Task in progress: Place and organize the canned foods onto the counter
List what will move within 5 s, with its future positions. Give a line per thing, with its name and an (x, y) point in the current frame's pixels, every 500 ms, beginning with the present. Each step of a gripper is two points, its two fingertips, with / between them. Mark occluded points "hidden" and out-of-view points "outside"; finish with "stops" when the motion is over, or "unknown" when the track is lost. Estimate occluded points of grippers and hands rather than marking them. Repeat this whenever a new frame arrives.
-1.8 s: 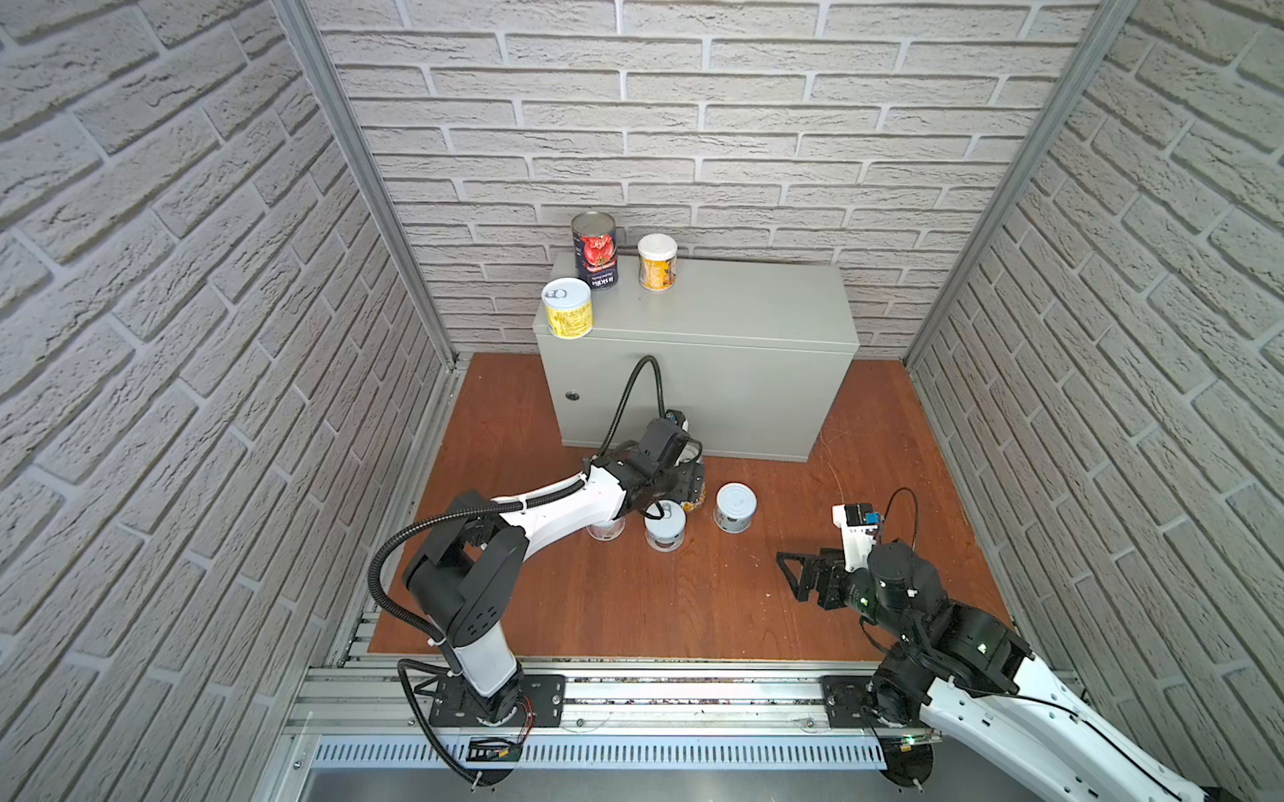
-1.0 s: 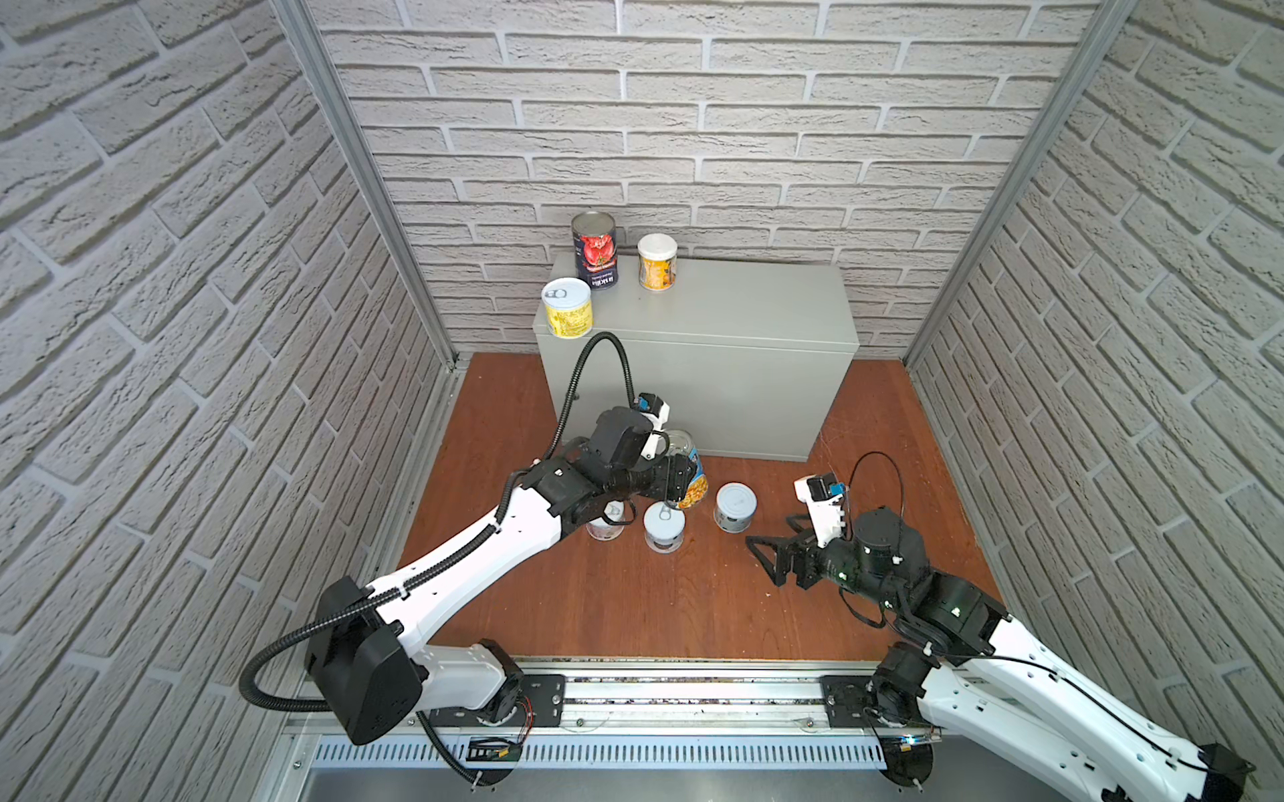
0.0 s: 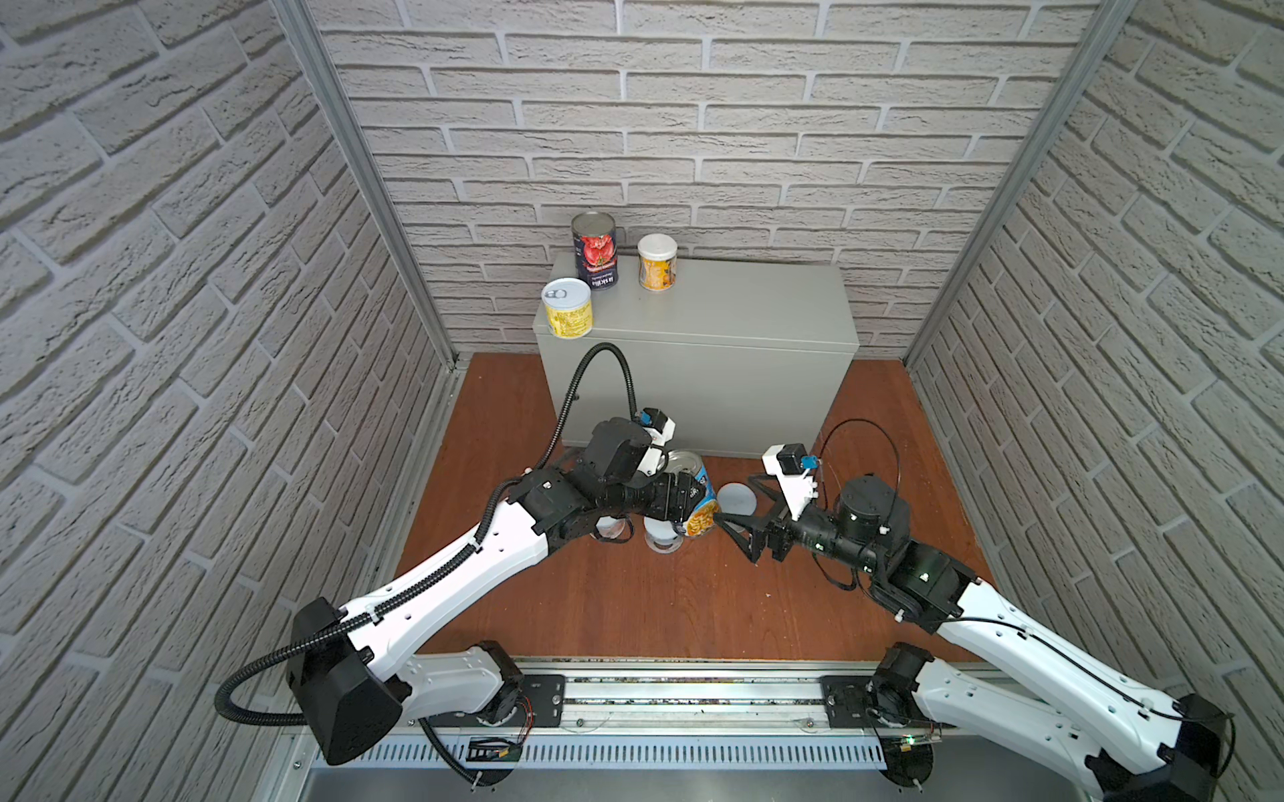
blue Progresso soup can: (690, 493) (700, 489) (706, 487) (708, 489) (708, 486) (703, 483) (699, 480) (704, 478) (712, 480) (720, 491) (743, 491)
robot's left gripper: (661, 483)/(703, 491) (669, 479)/(710, 486) (677, 480)/(717, 485) (680, 482)/(720, 486) (682, 480)/(721, 483) (681, 478)/(720, 480) (674, 475)/(714, 476) (673, 471)/(713, 471) (678, 457)/(721, 458) (648, 467)/(691, 467) (597, 480)/(647, 486)
robot's right gripper: (714, 517)/(746, 480) (706, 520)/(736, 482) (705, 519)/(737, 479) (693, 513)/(724, 474) (686, 507)/(717, 470) (680, 500)/(711, 464) (673, 497)/(701, 464) (673, 490)/(702, 460) (686, 490)/(720, 467) (697, 498)/(734, 477) (719, 500)/(757, 483)

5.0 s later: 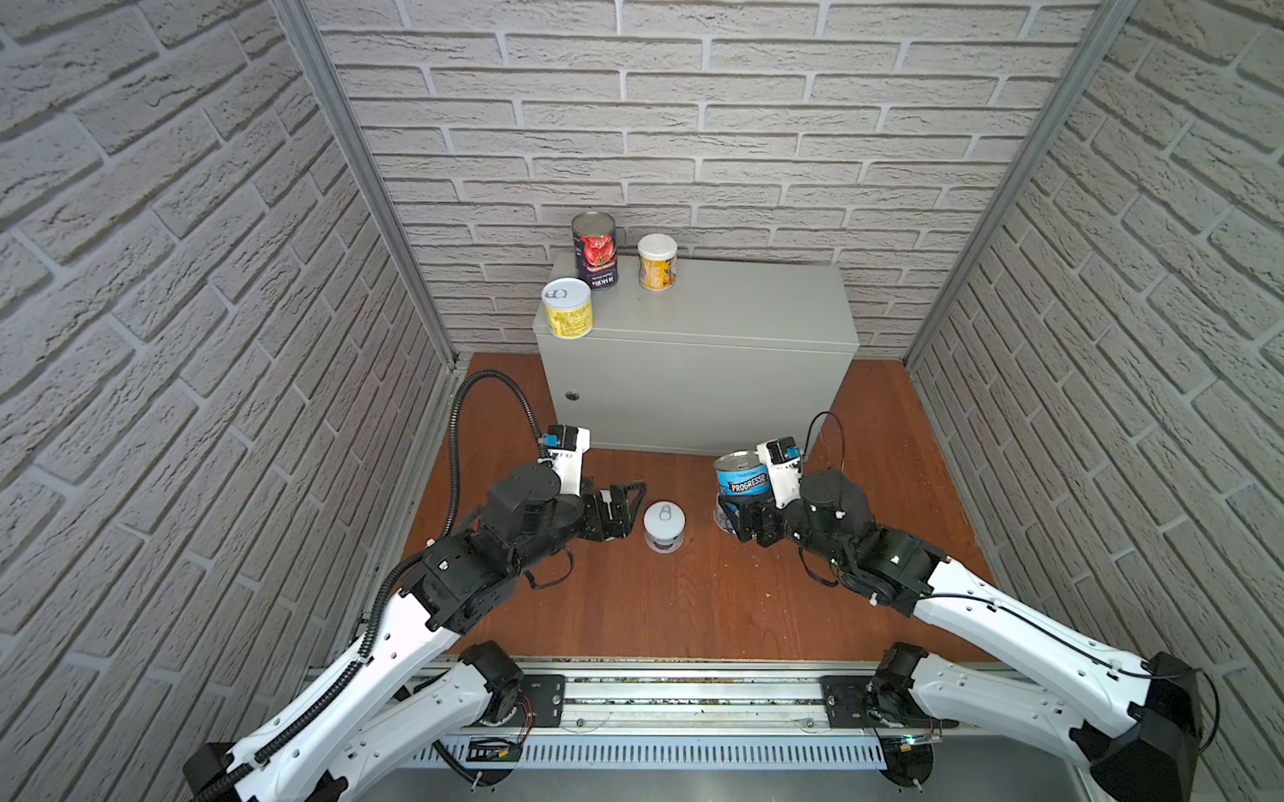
blue Progresso soup can: (744, 491) (760, 458) (761, 408) (736, 355) (694, 319) (674, 303) (655, 288) stops
robot's left gripper: (595, 481)/(644, 487) (570, 503)/(623, 511) (563, 513)/(612, 523) (563, 523)/(611, 533) stops
robot's right gripper: (720, 499)/(759, 482) (735, 465)/(779, 449) (736, 421)/(784, 400) (711, 359)/(758, 341) (669, 321)/(713, 306) (650, 302)/(692, 288) (631, 285)/(671, 273) (620, 284)/(658, 269) (625, 294)/(664, 273) stops

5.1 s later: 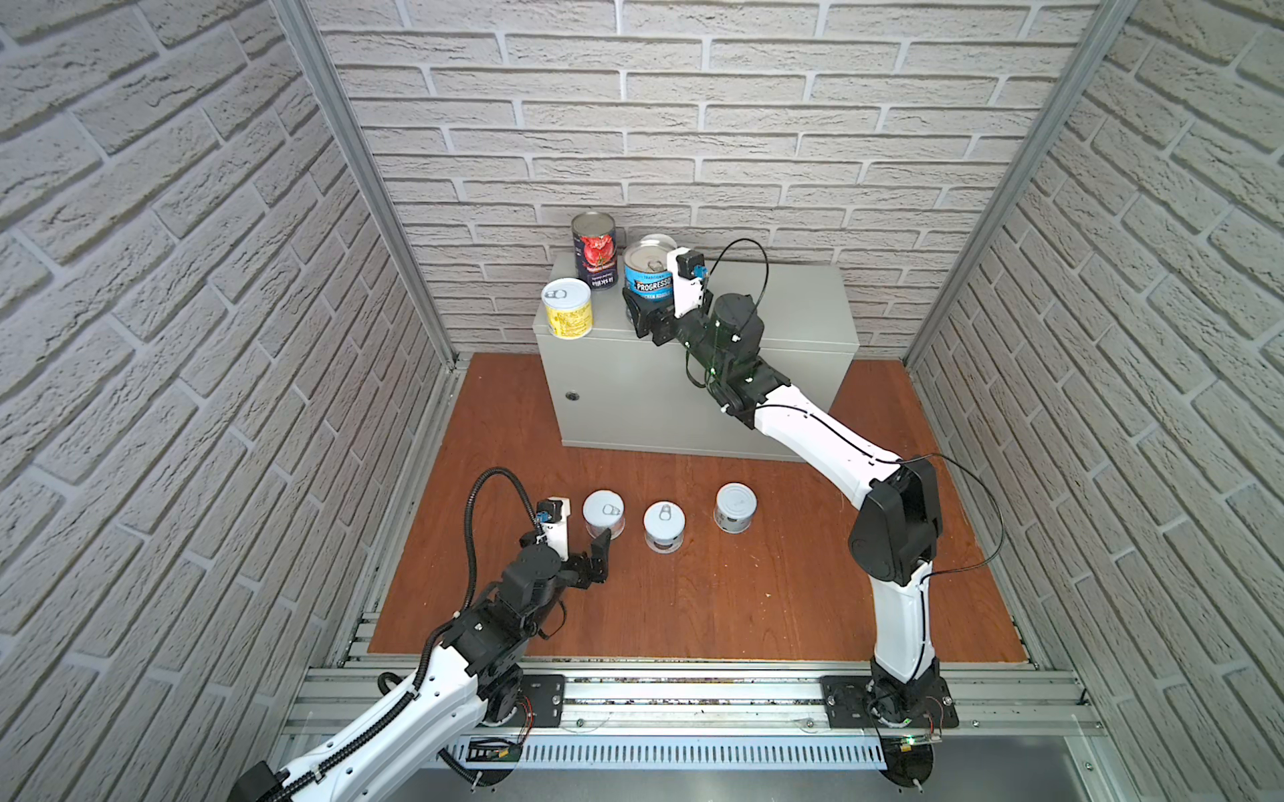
robot's left gripper: (560, 527)/(609, 534) (560, 526)/(609, 532) (560, 528)/(609, 534) (559, 523)/(608, 528) (553, 445)/(607, 439) (546, 412)/(574, 408) (538, 338)/(558, 334) (552, 340)/(569, 338) (561, 327)/(578, 325) (566, 311)/(583, 310) (571, 308)/(600, 307)
robot's right gripper: (629, 287)/(670, 269) (627, 286)/(669, 267) (630, 303)/(675, 280) (658, 321)/(705, 298) (708, 401)/(753, 377) (755, 474)/(796, 453) (762, 487)/(804, 469) (779, 492)/(824, 473) stops

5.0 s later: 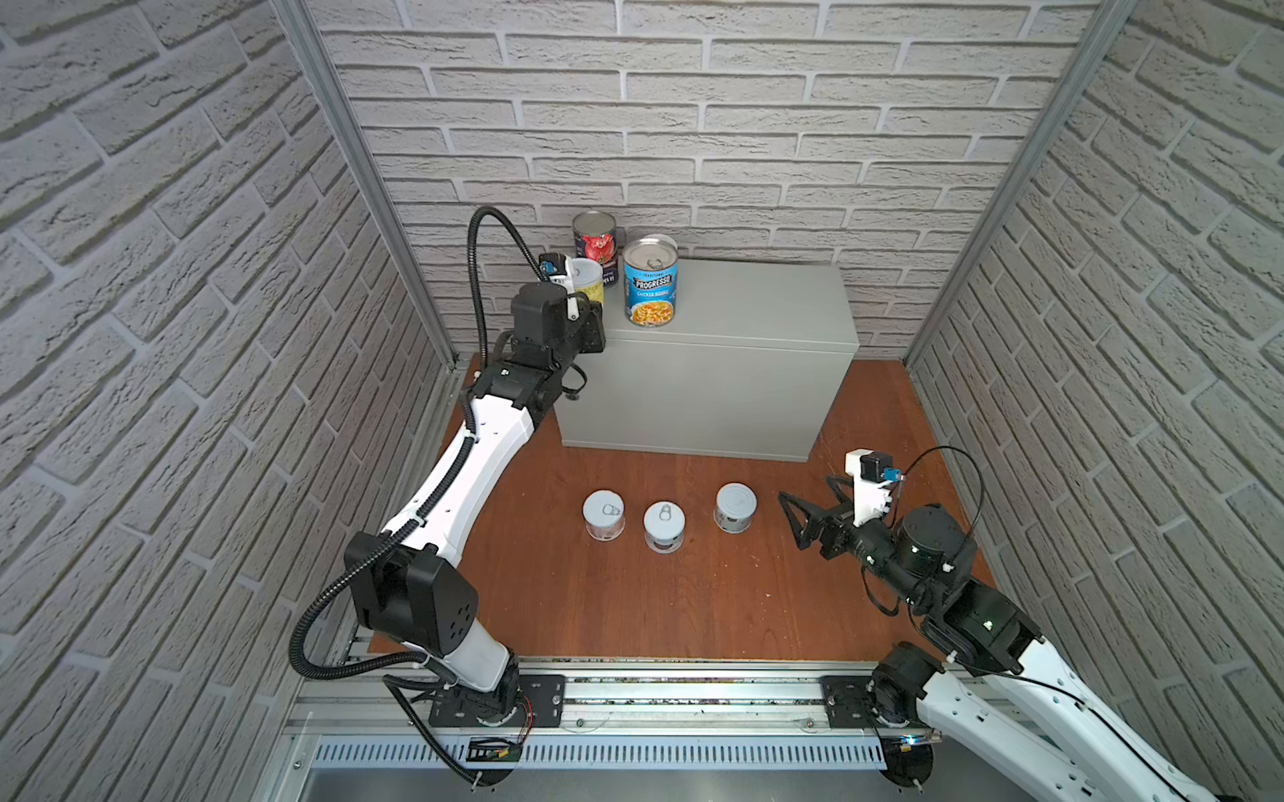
robot's left gripper: (571, 308)/(600, 307) (564, 338)/(621, 337) (568, 441)/(625, 444) (566, 498)/(619, 498) (572, 509)/(623, 511) (569, 518)/(618, 517) (573, 516)/(622, 517) (577, 513)/(613, 515) (574, 511)/(607, 513) (572, 499)/(613, 501) (572, 487)/(618, 490)
robot's right gripper: (779, 495)/(824, 479) (784, 499)/(828, 483) (776, 524)/(819, 507) (761, 538)/(800, 522) (749, 534)/(786, 520) (734, 536)/(771, 521) (727, 541)/(764, 525) (722, 543)/(760, 525) (713, 551)/(749, 529) (698, 560)/(732, 531) (704, 551)/(741, 522)

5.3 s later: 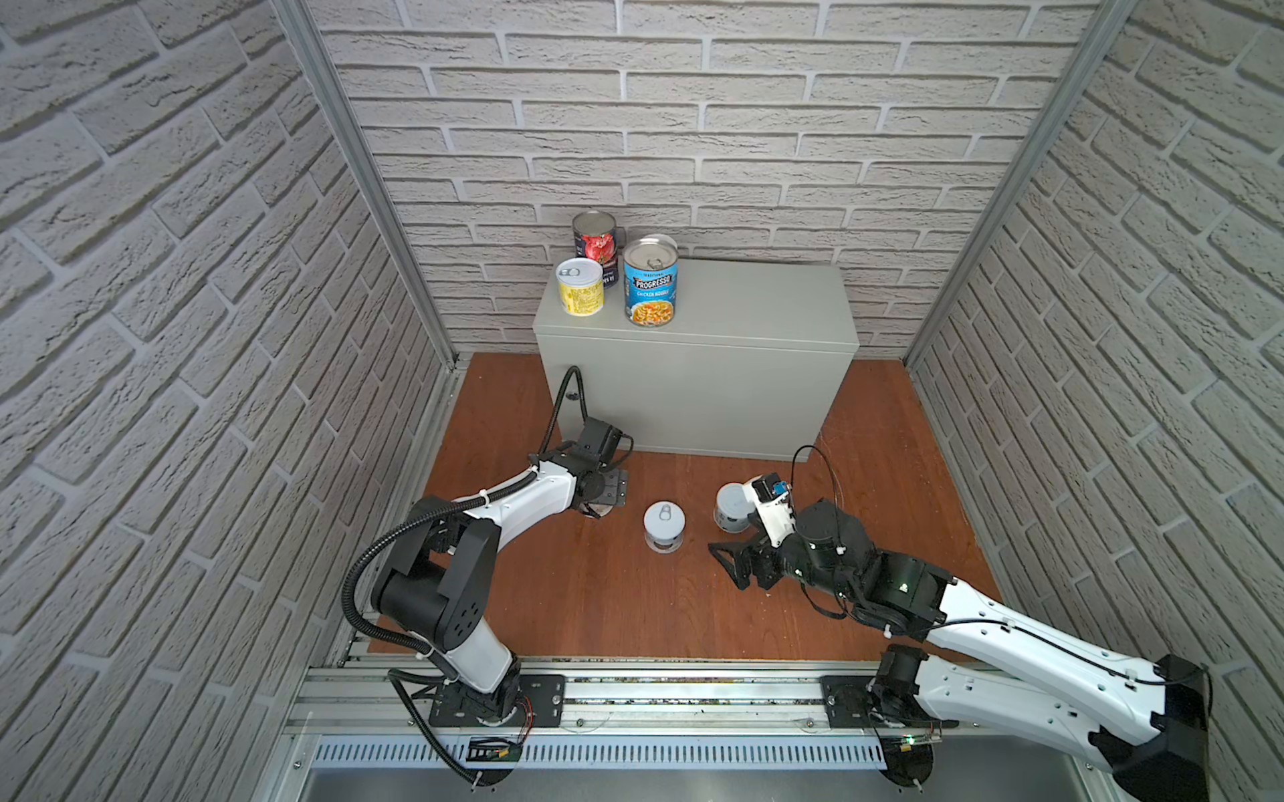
short pink can: (600, 493) (598, 493) (596, 499) (598, 498) (615, 500) (628, 507) (636, 517) (640, 525) (646, 532) stops
robot's left gripper: (575, 485)/(617, 489) (577, 486)/(612, 489) (578, 490)/(614, 493) (577, 490)/(614, 491) (589, 494)/(626, 495) (605, 489)/(642, 492) (615, 503)/(652, 507) (621, 513)/(656, 517) (620, 516)/(655, 522) (626, 520)/(660, 526) (630, 524)/(664, 530)
robot's right gripper: (709, 548)/(747, 520) (711, 547)/(750, 520) (704, 552)/(742, 524) (697, 551)/(733, 522) (709, 552)/(746, 524) (686, 568)/(720, 536) (658, 567)/(687, 524) (645, 564)/(674, 518) (633, 555)/(663, 510) (624, 554)/(653, 508) (617, 552)/(644, 507)

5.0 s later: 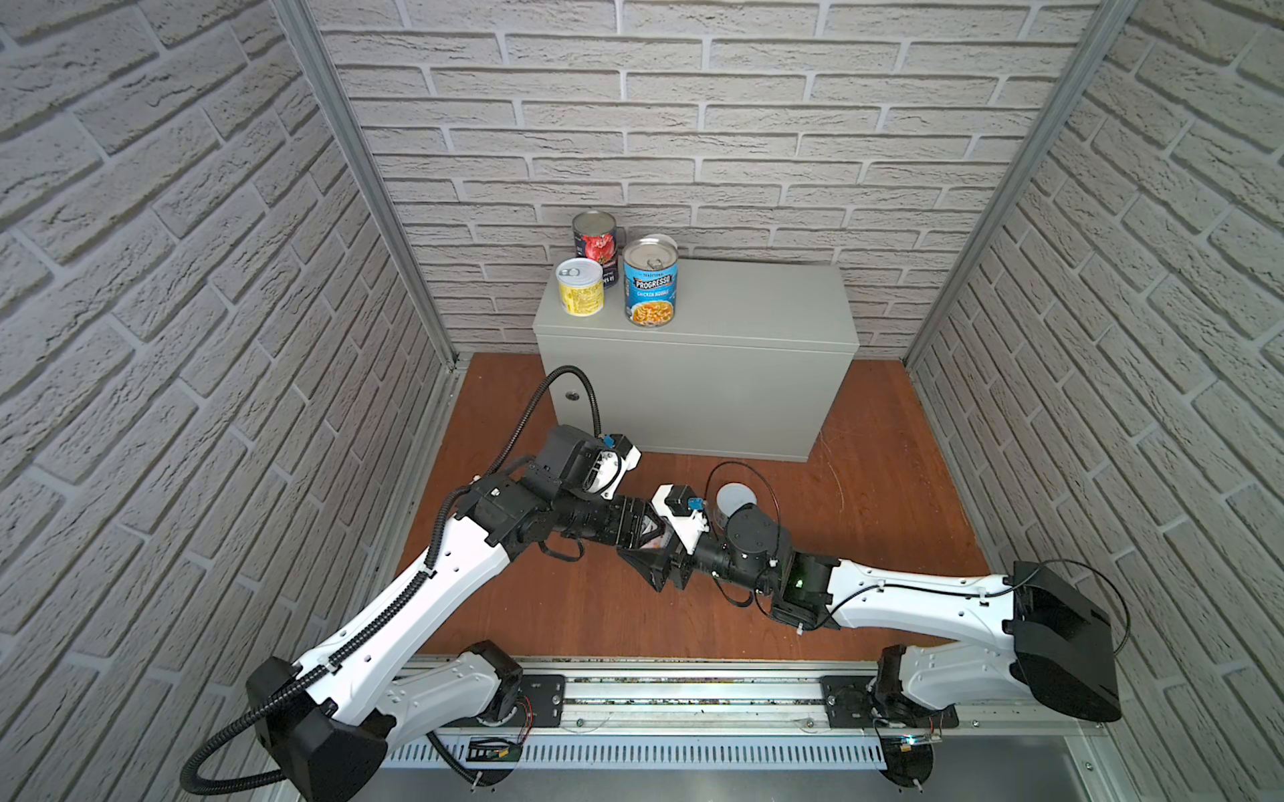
short pink can: (648, 537) (648, 538) (649, 539) (656, 537) (669, 530) (680, 519) (695, 502) (734, 483) (760, 427) (760, 360) (728, 313)
robot's left gripper: (630, 524)/(664, 530) (629, 526)/(663, 531) (627, 528)/(661, 534) (627, 523)/(666, 529) (625, 518)/(671, 525) (608, 515)/(655, 521) (583, 529)/(631, 532) (579, 533)/(626, 537) (587, 525)/(631, 538) (582, 520)/(627, 536) (576, 519)/(621, 533)
robot's right gripper: (617, 552)/(644, 507) (617, 553)/(643, 508) (618, 550)/(641, 511) (621, 545)/(646, 508) (637, 539)/(665, 505) (655, 528)/(688, 501) (672, 501)/(710, 480) (709, 483)/(752, 466) (738, 431)/(785, 413) (727, 356)/(774, 336) (705, 310)/(747, 292)

